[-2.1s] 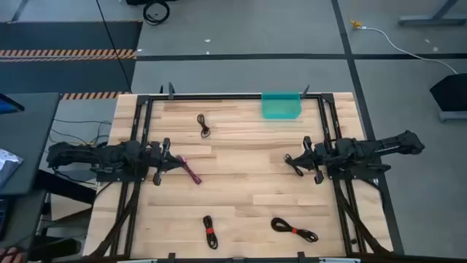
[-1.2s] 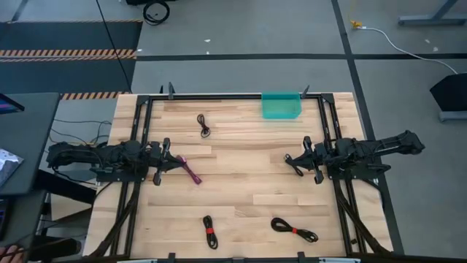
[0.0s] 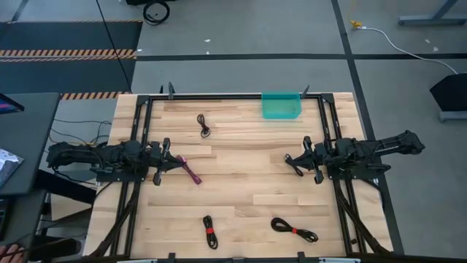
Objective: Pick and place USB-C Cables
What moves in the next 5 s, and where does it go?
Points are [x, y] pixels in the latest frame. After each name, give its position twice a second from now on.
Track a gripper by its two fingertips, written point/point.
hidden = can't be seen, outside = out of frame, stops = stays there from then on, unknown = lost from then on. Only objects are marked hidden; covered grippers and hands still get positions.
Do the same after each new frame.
robot's left gripper: [185, 164]/[185, 165] [185, 164]/[185, 165] [185, 164]/[185, 165] [185, 164]/[185, 165] [185, 164]/[185, 165] [185, 164]/[185, 165] [185, 164]/[185, 165] [183, 159]/[183, 161] [183, 153]/[183, 156] [185, 137]/[189, 152] [189, 151]/[187, 168]

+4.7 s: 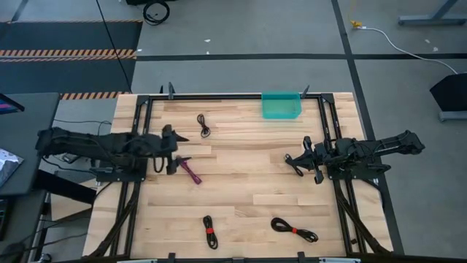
maroon coiled cable: [189, 169] [189, 169] [189, 169] [189, 169] [192, 168] [211, 155] [234, 127] [248, 108] [258, 101] [273, 92] [278, 92]
robot's left gripper: [190, 141]/[192, 158] [185, 161]/[181, 177] [189, 161]/[184, 176] [189, 163]/[186, 175] [192, 170]/[191, 172] [206, 161]/[206, 162] [235, 123]/[235, 123] [249, 106]/[249, 107] [259, 97]/[259, 98] [277, 92]/[278, 92] [277, 91]/[277, 91]

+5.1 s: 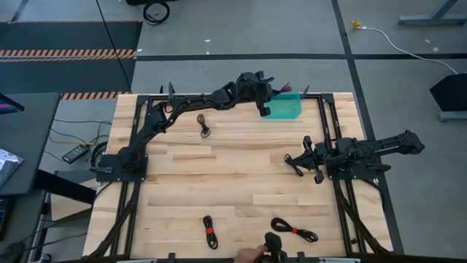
maroon coiled cable: [278, 92] [279, 99] [280, 106] stops
robot's left gripper: [278, 92]/[278, 93] [278, 98]/[278, 99] [277, 93]/[278, 102] [275, 88]/[276, 98] [237, 133]/[237, 142] [233, 160]/[233, 169] [234, 151]/[234, 160] [224, 140]/[226, 149] [222, 144]/[223, 153] stops
robot's right gripper: [290, 162]/[290, 162] [290, 162]/[290, 162] [290, 162]/[290, 162] [290, 162]/[290, 162] [290, 162]/[290, 162] [294, 156]/[294, 156] [295, 146]/[294, 145] [280, 155]/[283, 146] [291, 172]/[296, 163] [293, 168]/[297, 161] [280, 147]/[281, 144]

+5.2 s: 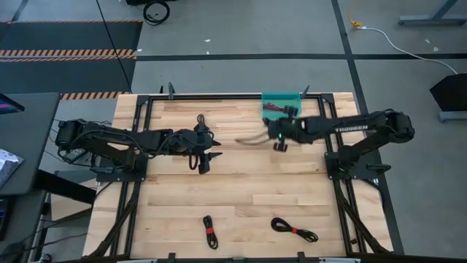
robot's left gripper: [221, 144]/[223, 153] [221, 145]/[222, 153] [221, 145]/[222, 153] [221, 149]/[222, 158] [222, 147]/[223, 156] [229, 153]/[230, 162] [231, 151]/[231, 161] [233, 148]/[234, 157] [232, 158]/[232, 168] [220, 190]/[219, 199] [212, 199]/[210, 209]
robot's right gripper: [276, 125]/[276, 123] [284, 103]/[285, 101] [282, 98]/[283, 96] [279, 102]/[279, 100] [277, 104]/[278, 101] [275, 105]/[277, 97] [270, 109]/[273, 101] [256, 131]/[259, 122] [262, 162]/[263, 153] [268, 191]/[268, 181] [272, 204]/[272, 194]

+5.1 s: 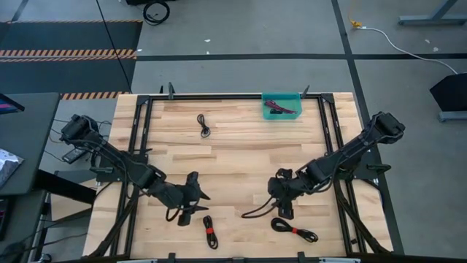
large black cable with red strap: [294, 230] [294, 230] [294, 230] [294, 230] [294, 230] [294, 230] [295, 230] [296, 230] [296, 230] [296, 230] [287, 221]
robot's left gripper: [210, 199]/[209, 208] [207, 197]/[206, 206] [198, 208]/[196, 217] [199, 205]/[197, 214] [199, 204]/[198, 214] [199, 204]/[197, 214] stops
robot's right gripper: [273, 205]/[273, 196] [279, 214]/[279, 205] [290, 225]/[290, 215] [300, 231]/[302, 222] [303, 239]/[304, 230] [309, 234]/[310, 225] [309, 235]/[311, 226] [310, 235]/[311, 226] [311, 236]/[313, 227] [310, 234]/[312, 227] [302, 225]/[302, 224]

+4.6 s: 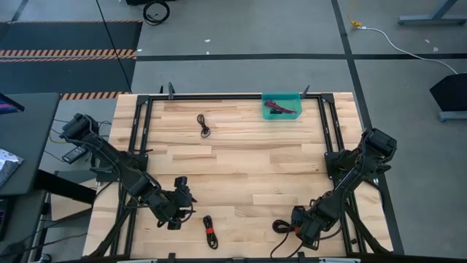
large black cable with red strap: [296, 230] [285, 219] [274, 201] [265, 177] [269, 129] [273, 108] [273, 112] [281, 104] stops
robot's left gripper: [197, 202]/[196, 212] [198, 200]/[197, 209] [198, 199]/[198, 208] [199, 198]/[198, 208] [200, 193]/[200, 203] [202, 195]/[202, 204] stops
robot's right gripper: [311, 232]/[311, 229] [299, 222]/[299, 221] [287, 210]/[287, 209] [276, 180]/[276, 179] [282, 122]/[282, 121] [286, 111]/[286, 110] [287, 114]/[288, 113] [294, 110]/[295, 110] [290, 108]/[290, 108] [285, 109]/[286, 107] [286, 111]/[289, 105]

